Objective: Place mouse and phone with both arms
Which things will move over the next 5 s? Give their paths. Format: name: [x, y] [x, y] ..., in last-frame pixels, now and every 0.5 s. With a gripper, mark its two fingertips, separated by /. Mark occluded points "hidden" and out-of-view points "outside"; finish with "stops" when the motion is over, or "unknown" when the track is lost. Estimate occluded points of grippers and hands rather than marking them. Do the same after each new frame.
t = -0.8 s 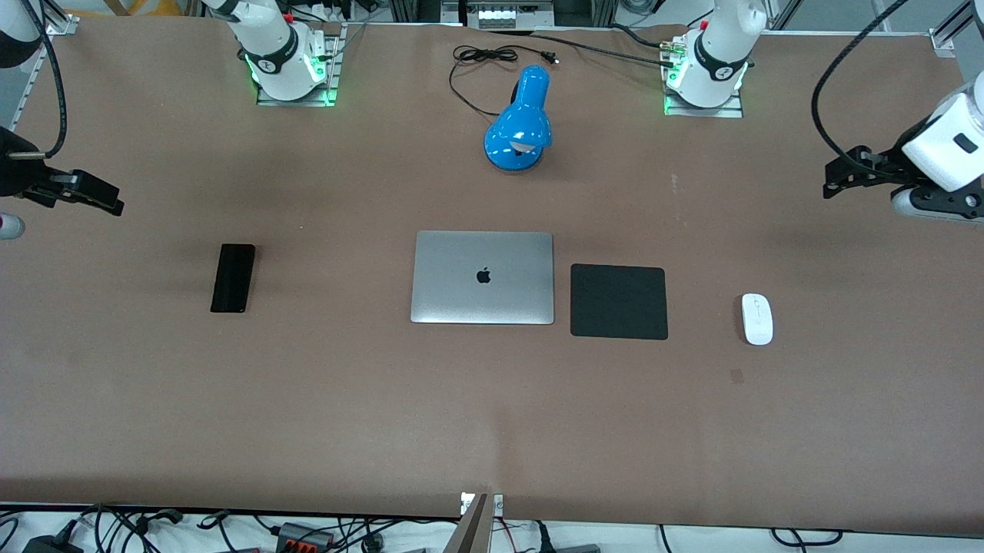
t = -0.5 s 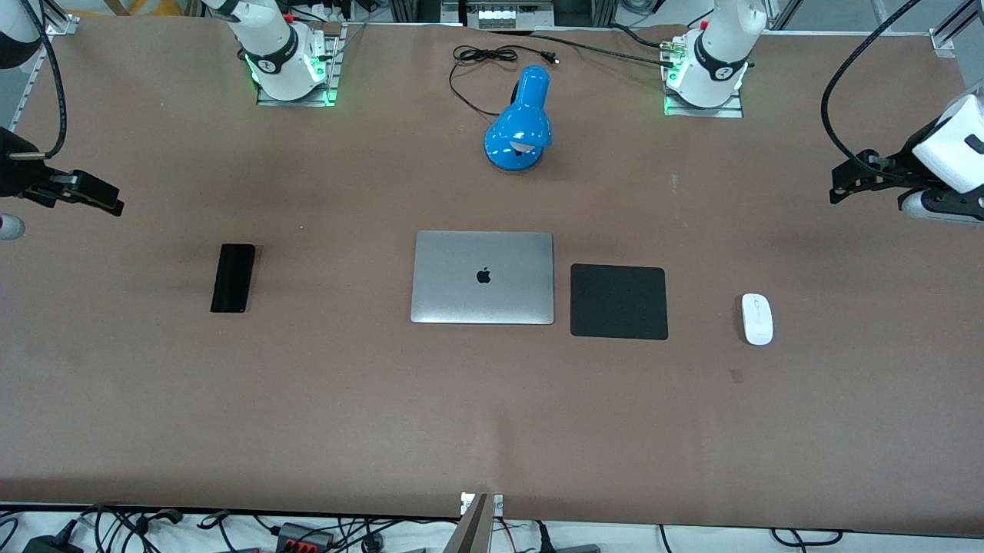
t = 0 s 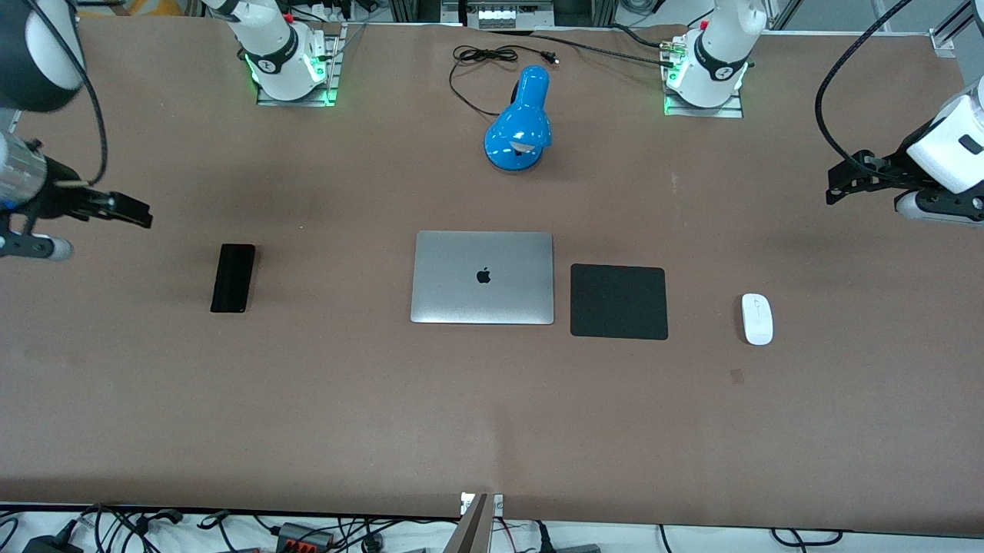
black phone: [232, 278] [232, 278] [232, 278] [232, 278] [232, 278] [239, 279] [247, 280] [261, 281] [302, 280] [343, 279] [374, 278]
white computer mouse: [756, 318] [756, 318] [756, 318] [756, 318] [756, 318] [754, 315] [752, 312] [741, 310] [699, 307] [658, 305] [626, 303]
robot's left gripper: [829, 199]/[892, 206] [796, 211]/[852, 218] [751, 301]/[797, 306] [740, 323]/[781, 326] [737, 319]/[774, 322] [748, 326]/[775, 327] [769, 321]/[799, 322] [706, 305]/[738, 308] [624, 298]/[652, 298] [616, 301]/[642, 302] [608, 303]/[646, 304]
robot's right gripper: [91, 216]/[147, 222] [168, 257]/[210, 262] [200, 271]/[238, 275] [210, 274]/[248, 278] [212, 276]/[249, 275] [216, 276]/[247, 275] [211, 280]/[243, 278] [256, 279]/[290, 276] [348, 274]/[380, 274] [359, 275]/[390, 276] [350, 276]/[388, 278]

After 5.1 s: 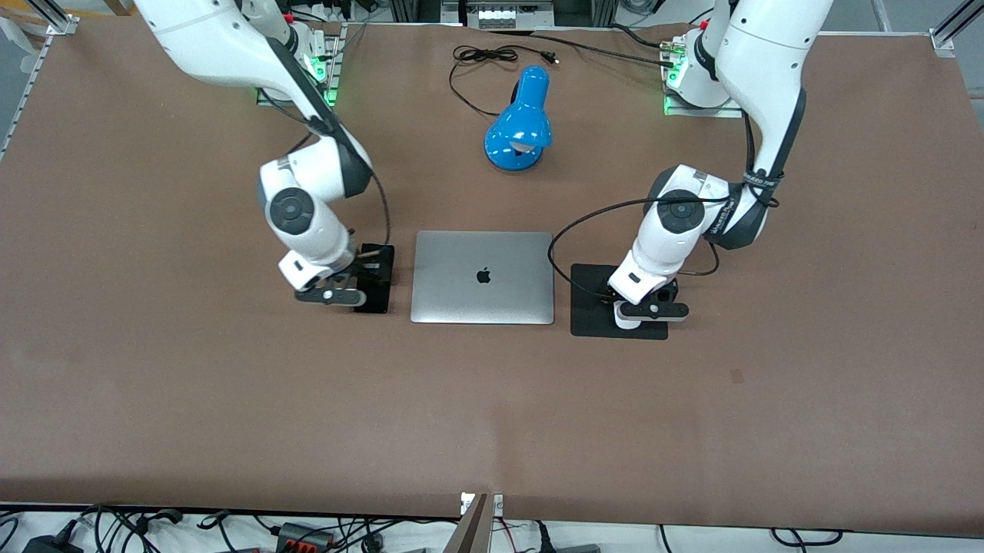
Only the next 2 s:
robot's left gripper: [609, 305]/[649, 306] [675, 289]/[725, 287] [772, 256]/[833, 258] [812, 252]/[876, 252] [805, 200]/[867, 201]
robot's right gripper: [341, 278]/[380, 280] [202, 260]/[250, 268] [75, 222]/[131, 235] [62, 195]/[120, 204] [60, 193]/[119, 200]

